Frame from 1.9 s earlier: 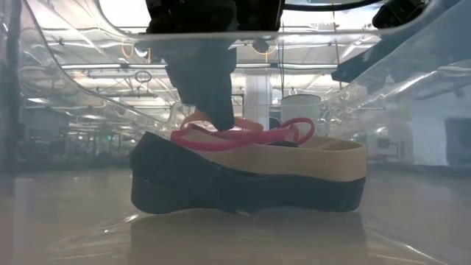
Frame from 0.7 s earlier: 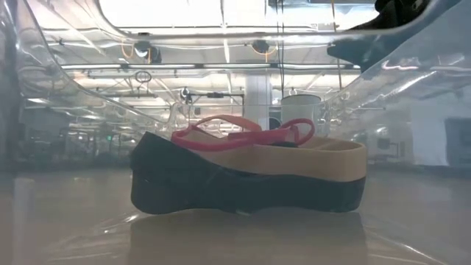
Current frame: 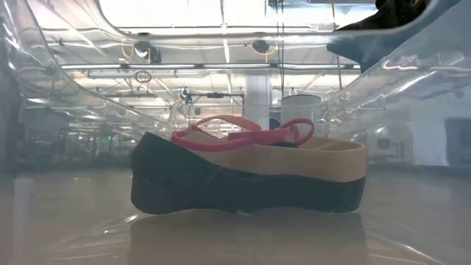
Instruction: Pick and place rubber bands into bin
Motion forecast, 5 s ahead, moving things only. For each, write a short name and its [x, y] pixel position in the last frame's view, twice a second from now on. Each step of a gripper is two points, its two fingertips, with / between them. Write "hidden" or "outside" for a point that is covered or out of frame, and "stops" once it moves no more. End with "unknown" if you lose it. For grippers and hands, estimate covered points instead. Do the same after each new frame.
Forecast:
robot's left gripper: outside [158, 7]/outside [170, 87]/[171, 79] [179, 136]/[186, 133] [185, 154]/[194, 154] [178, 178]/[187, 178] [181, 179]/[182, 179] [185, 167]/[185, 167] [200, 53]/[200, 52] outside outside
robot's right gripper: [331, 37]/[326, 48] [331, 37]/[326, 48] [331, 38]/[326, 48] [328, 42]/[325, 52] [326, 45]/[325, 54] [327, 47]/[325, 56] stops

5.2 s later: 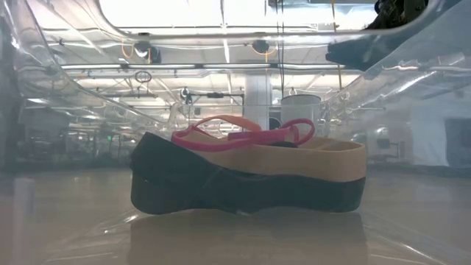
narrow teal rubber band: hidden hidden [210, 88] [219, 116] [220, 116] [222, 115] [231, 116] [200, 135] stops
robot's left gripper: outside outside [224, 61]/[224, 60] [229, 106]/[230, 105] [231, 107]/[233, 87] [224, 97]/[224, 41] [234, 39]/outside outside outside outside [110, 16]/outside
robot's right gripper: [327, 51]/[325, 58] [327, 51]/[325, 58] [336, 79]/[334, 86] [339, 81]/[337, 89] [339, 81]/[337, 89] [339, 81]/[337, 89] [338, 72]/[336, 81] [337, 59]/[335, 68] [324, 25]/[323, 34] [298, 16]/[299, 22] [285, 91]/[286, 93]

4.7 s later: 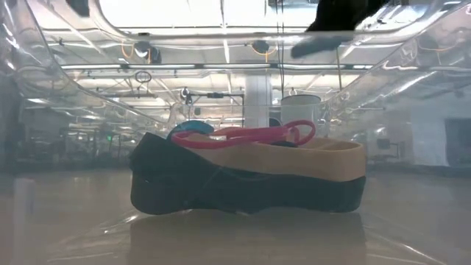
wide teal rubber band: hidden hidden hidden hidden hidden hidden hidden hidden [265, 102] [283, 36] [292, 4]
robot's left gripper: outside [112, 38]/[97, 15] [117, 64]/[107, 45] [119, 68]/[111, 50] stops
robot's right gripper: [294, 46]/[294, 51] [285, 112]/[285, 113] [283, 133]/[282, 131] [285, 145]/[284, 143] [282, 144]/[282, 143] [276, 177]/[275, 174] [272, 175]/[271, 172] [282, 181]/[281, 179] [271, 155]/[271, 155] [268, 1]/[268, 1] outside

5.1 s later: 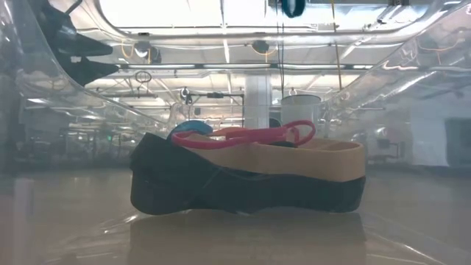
wide teal rubber band: [293, 1] [254, 22] [272, 50] [259, 77] [240, 140] stops
robot's right gripper: outside outside [250, 0]/[250, 0] [231, 21]/[231, 21] [231, 26]/[226, 37] [210, 40]/[206, 69] [173, 29]/[177, 56] [184, 60]/[193, 69] [218, 15]/[223, 25] [215, 7]/[221, 16] [225, 125]/[230, 127]

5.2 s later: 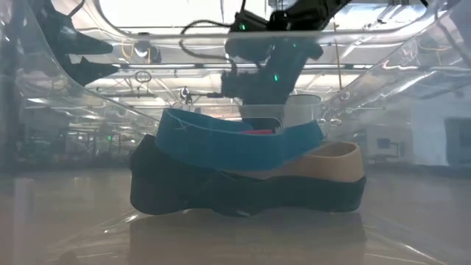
orange rubber band: hidden hidden hidden hidden [233, 99] hidden hidden hidden [269, 87] [252, 106] [235, 125]
robot's right gripper: [236, 151]/[240, 152] [244, 169]/[248, 168] [254, 182]/[259, 181] [256, 181]/[256, 181] [232, 109]/[232, 109] outside outside outside [275, 69]/[275, 71] [262, 51]/[262, 75] outside

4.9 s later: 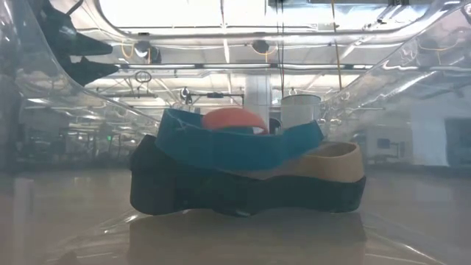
robot's left gripper: [120, 70]/[113, 51] [120, 70]/[113, 51] [120, 73]/[118, 56] [120, 76]/[121, 61] [119, 76]/[121, 62] [120, 78]/[121, 63] [120, 83]/[121, 69] stops
robot's right gripper: outside outside outside [355, 21]/[351, 31] [366, 37]/[362, 47] [361, 50]/[357, 60] [358, 59]/[355, 68] [357, 74]/[355, 81] stops

